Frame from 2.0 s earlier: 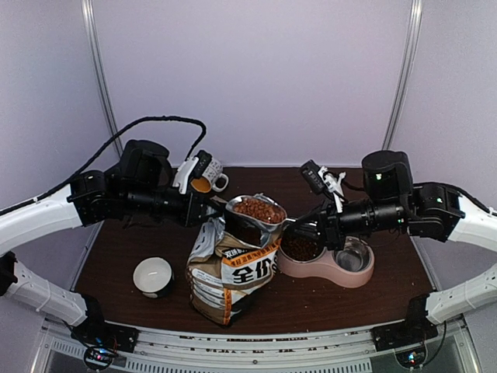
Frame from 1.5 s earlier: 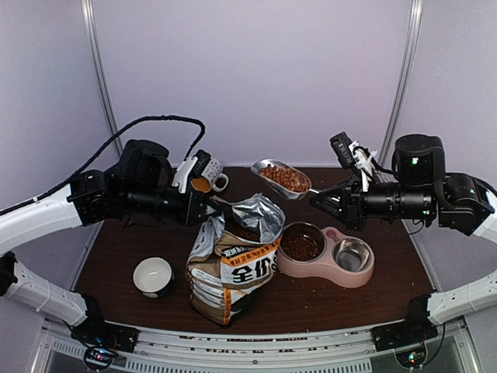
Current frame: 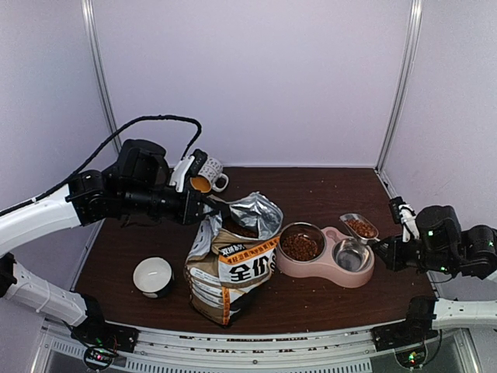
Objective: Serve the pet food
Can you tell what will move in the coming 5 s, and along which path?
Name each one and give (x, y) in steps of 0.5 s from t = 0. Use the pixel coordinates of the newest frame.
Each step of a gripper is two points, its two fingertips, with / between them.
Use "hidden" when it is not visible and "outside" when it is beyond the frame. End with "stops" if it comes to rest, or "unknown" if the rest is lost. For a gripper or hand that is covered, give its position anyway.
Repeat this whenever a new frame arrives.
dog food bag: (232, 258) (232, 258) (232, 258) (232, 258) (231, 258) (231, 258) (231, 258) (229, 256) (224, 252) (226, 257) (235, 262)
metal scoop: (361, 228) (364, 246) (365, 258) (365, 261) (365, 264) (368, 257) (365, 235) (344, 201) (307, 187) (269, 225) (266, 249)
robot's left gripper: (218, 208)/(218, 208) (217, 208)/(217, 208) (217, 208)/(217, 208) (215, 208)/(215, 208) (216, 209)/(216, 209) (217, 211)/(217, 211) (216, 211)/(216, 211) (214, 206)/(214, 206) (210, 194)/(210, 194) (221, 200)/(221, 200) (244, 212)/(244, 212)
robot's right gripper: (374, 247)/(375, 246) (378, 261)/(379, 260) (376, 273)/(377, 272) (375, 273)/(377, 272) (376, 269)/(378, 268) (383, 267)/(385, 266) (384, 243)/(386, 242) (372, 206)/(373, 205) (339, 200)/(340, 199) (301, 234)/(301, 232) (286, 260)/(287, 259)

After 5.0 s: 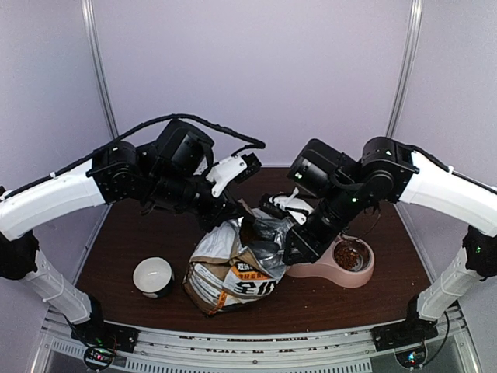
metal scoop: (266, 250) hidden hidden hidden (250, 232) (254, 232) (256, 233) (256, 233) (255, 226) (274, 209) (300, 190)
robot's left gripper: (245, 213)/(245, 213) (250, 217)/(250, 217) (246, 215)/(246, 215) (245, 212)/(245, 212) (235, 203)/(235, 203) (228, 200)/(228, 200) (225, 199)/(225, 199) (224, 198)/(224, 198) (222, 197)/(222, 197) stops
robot's right gripper: (286, 263)/(287, 261) (256, 261)/(258, 260) (250, 249)/(252, 249) (251, 240)/(253, 240) (255, 242)/(256, 240) (272, 245)/(273, 243) (281, 246)/(282, 245) (279, 247)/(280, 245) (277, 244)/(278, 242) (291, 228)/(292, 226) (323, 205)/(324, 204)

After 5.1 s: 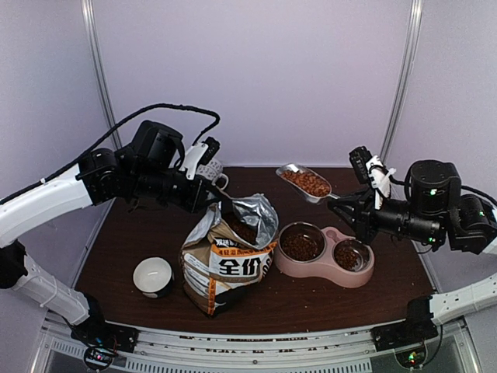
metal scoop: (307, 184) (322, 201) (321, 216) (319, 230) (318, 242) (321, 243) (326, 243) (327, 244) (329, 241) (318, 240) (304, 273)
robot's right gripper: (330, 202)/(331, 201) (340, 218)/(342, 217) (335, 243)/(336, 242) (332, 253)/(334, 252) (333, 251)/(335, 250) (337, 248)/(338, 247) (339, 247)/(341, 246) (343, 243)/(344, 242) (344, 241)/(346, 239) (347, 233)/(348, 231) (327, 283)/(328, 282)

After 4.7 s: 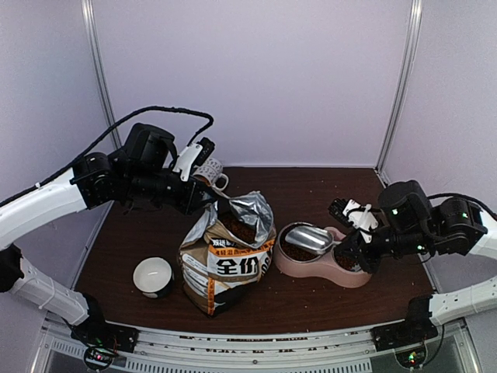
metal scoop: (312, 240) (299, 283) (295, 294) (302, 297) (307, 296) stops
robot's left gripper: (216, 195)/(216, 195) (216, 195)/(216, 195) (215, 195)/(215, 195) (214, 195)/(214, 195) (213, 194)/(213, 194) (214, 197)/(214, 197) (213, 200)/(213, 200) (219, 206)/(219, 206) (184, 144)/(194, 168) (198, 197)/(210, 236) (198, 214)/(211, 249)
robot's right gripper: (336, 249)/(337, 248) (316, 293)/(317, 292) (310, 301)/(312, 299) (307, 299)/(321, 288) (317, 243)/(341, 232) (262, 204)/(285, 197) (258, 209)/(270, 203) (260, 215)/(260, 215) (260, 216)/(260, 216) (259, 211)/(259, 211) (260, 208)/(260, 208)

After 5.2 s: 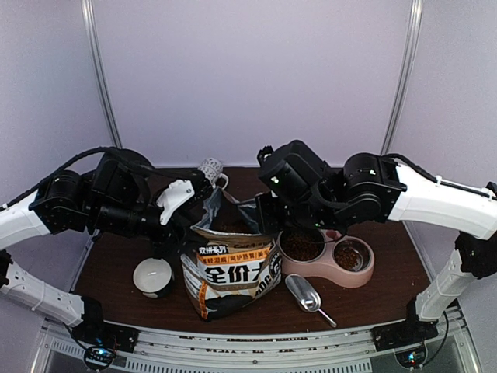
dog food bag: (231, 258) (231, 257) (231, 258) (231, 258) (224, 258) (216, 260) (215, 258) (215, 257) (216, 257) stops
robot's left gripper: (200, 226)/(207, 242) (204, 234)/(204, 234) (203, 234)/(203, 234) (202, 234)/(202, 234) (173, 233)/(173, 233) (165, 231)/(165, 231) (166, 230)/(166, 230) (168, 229)/(168, 229) (167, 226)/(167, 226) stops
robot's right gripper: (261, 207)/(261, 207) (264, 177)/(285, 167) (248, 201)/(265, 178) (241, 208)/(249, 188) (249, 204)/(249, 204) (276, 198)/(291, 185) (285, 233)/(296, 224) (250, 245)/(258, 235) (253, 236)/(253, 236) (273, 244)/(273, 244) (278, 213)/(287, 196)

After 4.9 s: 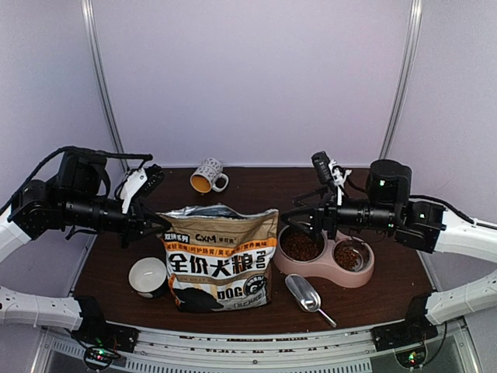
dog food bag: (220, 257) (222, 259) (226, 262) (232, 263) (235, 263) stops
robot's left gripper: (169, 223)/(169, 223) (170, 223)/(170, 223) (168, 223)/(168, 223) (171, 183)/(178, 200) (195, 201)/(198, 229) (194, 220)/(194, 226) (193, 228)/(193, 229) (193, 228)/(193, 228) (192, 228)/(192, 228) (186, 219)/(187, 239) (186, 229)/(186, 229)
robot's right gripper: (280, 219)/(291, 202) (261, 228)/(265, 208) (266, 223)/(266, 223) (280, 229)/(280, 229) (280, 229)/(280, 229) (280, 228)/(280, 228) (275, 202)/(280, 179) (225, 238)/(234, 205) (233, 230)/(233, 230) (237, 229)/(237, 229) (231, 226)/(235, 217)

